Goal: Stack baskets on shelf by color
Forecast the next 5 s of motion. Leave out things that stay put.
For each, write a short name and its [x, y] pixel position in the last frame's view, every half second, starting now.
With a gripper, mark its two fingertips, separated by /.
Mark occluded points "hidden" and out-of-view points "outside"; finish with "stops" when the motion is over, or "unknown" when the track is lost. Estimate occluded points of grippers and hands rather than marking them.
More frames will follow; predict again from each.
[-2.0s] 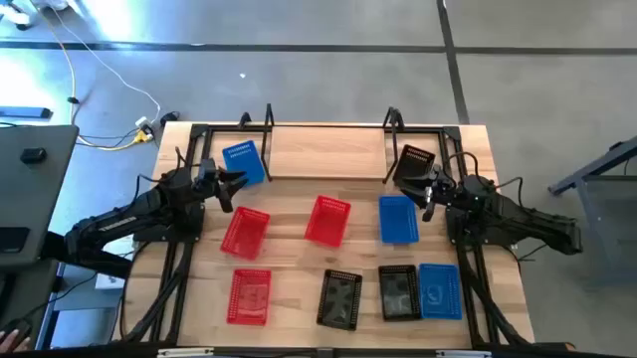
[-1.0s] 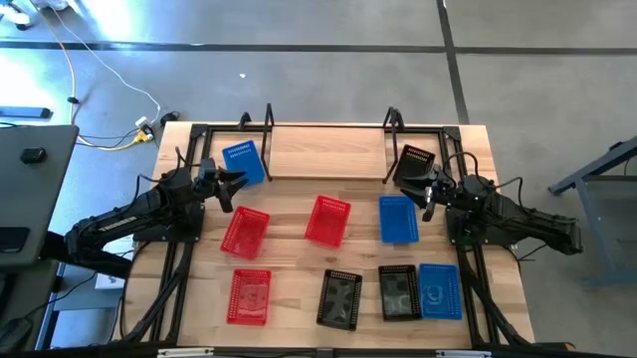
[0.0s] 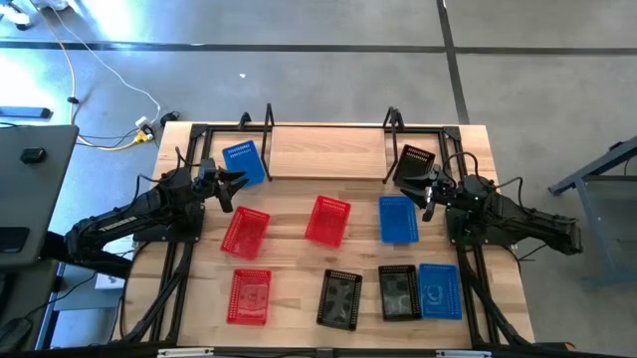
robot's left gripper: [246, 174]/[249, 179] [246, 174]/[249, 179] [246, 173]/[249, 180] [247, 171]/[249, 177] [239, 167]/[237, 175] [244, 178]/[243, 187] [248, 207]/[246, 216] [246, 228]/[244, 239] [239, 246]/[236, 257] [238, 250]/[235, 261] [239, 247]/[238, 256]

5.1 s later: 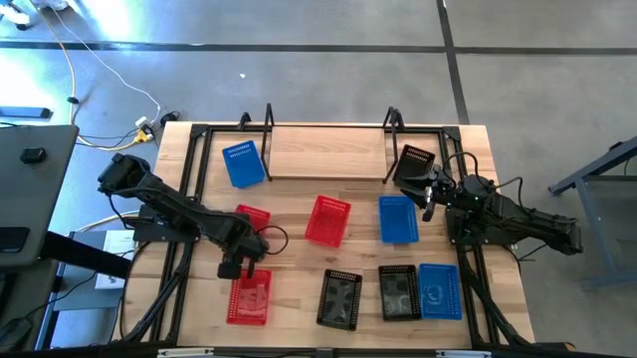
red plastic basket: [247, 231] [246, 233] [268, 225] [277, 188] [286, 152] [290, 141] [290, 148] stops
robot's left gripper: [239, 248]/[237, 256] [239, 255]/[239, 256] [260, 243]/[260, 243] [281, 183]/[281, 183] [287, 156]/[287, 156] [288, 164]/[288, 164] [286, 168]/[286, 168] [286, 167]/[286, 168] [288, 165]/[288, 169] [297, 161]/[298, 166] [302, 167]/[303, 172]

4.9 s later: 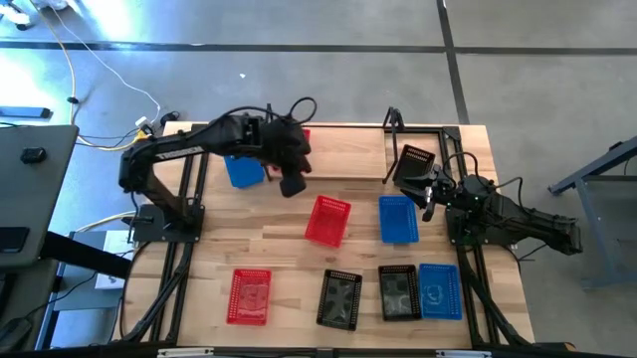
robot's left gripper: [303, 165]/[304, 170] [303, 178]/[305, 183] [304, 193]/[305, 197] [298, 196]/[299, 201] [288, 194]/[289, 199] stops
robot's right gripper: [400, 188]/[402, 180] [400, 186]/[401, 181] [408, 181]/[408, 175] [417, 192]/[419, 186] [404, 228]/[406, 222] [404, 275]/[406, 266] [404, 309]/[405, 297] [401, 331]/[400, 318] [400, 330]/[400, 318] [399, 329]/[399, 328] [388, 330]/[388, 330]

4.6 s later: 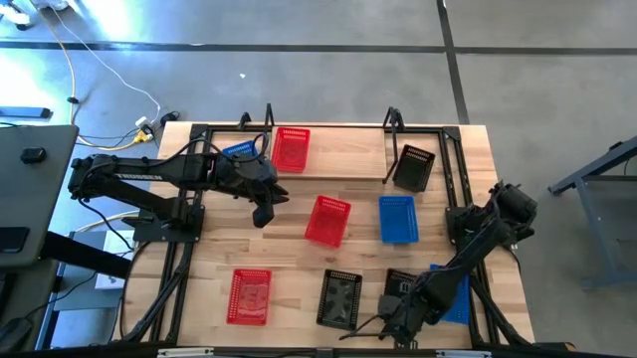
black plastic basket: [401, 297] [390, 285] [378, 262] [370, 200] [366, 168] [366, 157] [367, 151] stops
robot's right gripper: [396, 330]/[396, 328] [385, 327]/[385, 327] [370, 283]/[370, 283] [365, 216]/[365, 216] [364, 189]/[364, 189] [368, 177]/[368, 177] [366, 165]/[366, 165] [365, 168]/[365, 168] stops

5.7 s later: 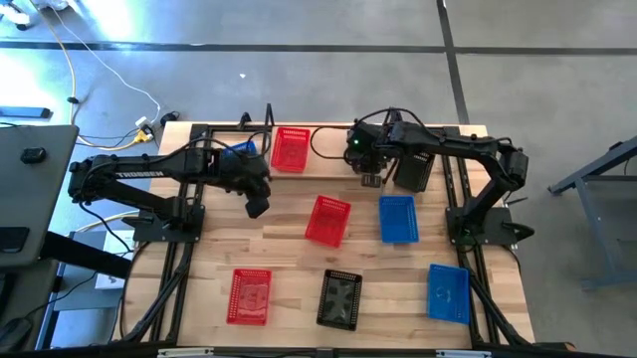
blue plastic basket: [243, 164] [243, 164] [243, 164] [243, 164] [243, 164] [243, 164] [243, 166] [236, 149] [228, 128] [252, 121] [286, 126]
robot's left gripper: [266, 185]/[269, 193] [247, 183]/[250, 193] [243, 179]/[246, 188] [246, 177]/[248, 187] [246, 179]/[249, 188] [246, 183]/[248, 187] [247, 187]/[247, 188] [238, 179]/[238, 179] [235, 156]/[235, 156] [249, 137]/[249, 137] [287, 157]/[287, 157]
robot's right gripper: [361, 164]/[362, 156] [356, 134]/[357, 126] [369, 102]/[372, 94] [376, 91]/[380, 83] [376, 91]/[380, 83] [377, 93]/[381, 86] [378, 95]/[382, 87] [382, 102]/[387, 96] [380, 108]/[384, 101] [382, 112]/[388, 107] [383, 110]/[390, 106]

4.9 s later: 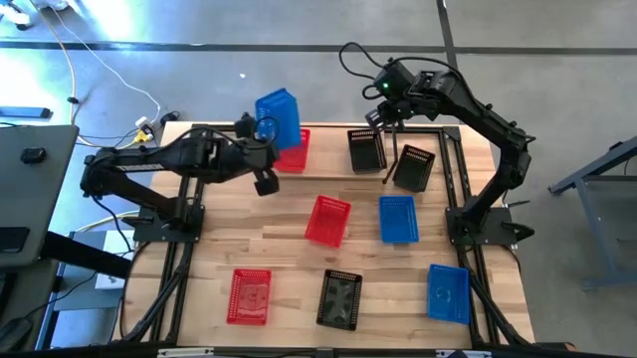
blue plastic basket: [278, 119] [312, 148] [321, 157] [324, 144] [326, 139] [326, 148] stops
robot's left gripper: [279, 150]/[279, 150] [308, 175]/[308, 175] [316, 180]/[316, 180] [319, 167]/[319, 167] [322, 160]/[322, 160] [321, 168]/[321, 168] [321, 170]/[321, 170] [321, 169]/[321, 172] [323, 168]/[323, 174] [319, 164]/[320, 173] [304, 165]/[304, 174]
robot's right gripper: [383, 110]/[390, 106] [383, 110]/[390, 106] [383, 111]/[390, 106] [383, 111]/[390, 106] [383, 111]/[390, 106] [383, 111]/[390, 106] [383, 111]/[390, 106] [383, 111]/[390, 106] [381, 114]/[387, 110] [370, 141]/[376, 136] [364, 189]/[369, 183]

